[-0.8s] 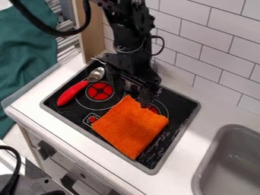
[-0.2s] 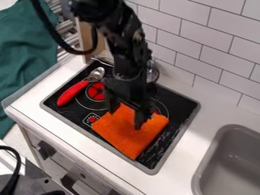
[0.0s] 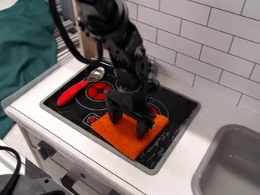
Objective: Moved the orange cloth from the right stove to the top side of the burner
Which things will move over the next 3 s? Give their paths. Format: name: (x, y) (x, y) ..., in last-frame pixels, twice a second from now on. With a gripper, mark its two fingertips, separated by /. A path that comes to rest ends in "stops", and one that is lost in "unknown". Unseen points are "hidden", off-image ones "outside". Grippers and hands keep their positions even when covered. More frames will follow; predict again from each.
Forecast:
orange cloth: (130, 127) (131, 125) (143, 117) (161, 105) (170, 102) (177, 101) (184, 101)
black robot gripper: (115, 124)/(140, 139) (118, 125)/(142, 141) (131, 116)/(156, 129) (150, 104)/(175, 115) (157, 96)/(183, 107) (161, 90)/(189, 101) (165, 83)/(194, 95)

